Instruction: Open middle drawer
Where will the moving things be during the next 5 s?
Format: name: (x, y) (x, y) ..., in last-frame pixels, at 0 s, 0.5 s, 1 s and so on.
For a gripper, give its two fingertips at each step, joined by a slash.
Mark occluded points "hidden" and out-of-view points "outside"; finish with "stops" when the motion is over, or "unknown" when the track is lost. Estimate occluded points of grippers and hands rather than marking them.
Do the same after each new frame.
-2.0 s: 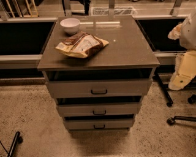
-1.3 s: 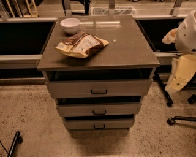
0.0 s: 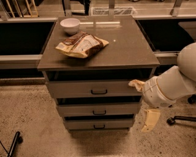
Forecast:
robot gripper: (129, 84)/(143, 131) (129, 92)/(142, 135) (135, 107)/(147, 147) (138, 105)/(151, 146) (132, 110)/(145, 148) (125, 113)/(139, 149) (126, 111)/(139, 147) (122, 108)/(134, 142) (122, 104)/(129, 135) (120, 101)/(125, 130) (122, 99)/(124, 125)

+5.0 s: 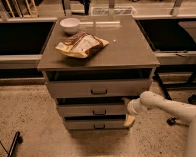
gray drawer with black handle: (99, 107) (99, 107) (99, 108) (99, 110) (99, 113) stops
robot gripper: (122, 99)/(124, 125) (123, 100)/(124, 118) (123, 102)/(124, 116) (124, 107)/(126, 125) (123, 112)/(126, 129) (122, 113)/(127, 133) (122, 115)/(131, 136) (121, 112)/(133, 139) (121, 104)/(131, 134) (122, 99)/(131, 129) (123, 101)/(128, 122)

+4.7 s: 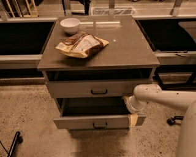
gray drawer with black handle: (100, 113) (100, 113) (100, 113) (100, 113) (100, 114) (100, 115) (100, 116) (100, 118) (100, 120) (100, 123) (100, 123)
robot gripper: (122, 98)/(130, 127) (123, 102)/(127, 119) (124, 107)/(126, 115) (124, 111)/(125, 113) (123, 113)/(125, 115) (122, 115)/(124, 117) (122, 118)/(124, 120) (122, 122)/(124, 124) (122, 126)/(124, 128) (122, 130)/(124, 132) (122, 130)/(124, 132)

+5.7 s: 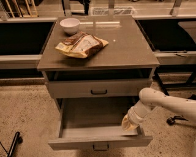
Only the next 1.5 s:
robot gripper: (122, 127)/(124, 130) (122, 127)/(124, 130) (122, 127)/(124, 130) (119, 116)/(132, 139)

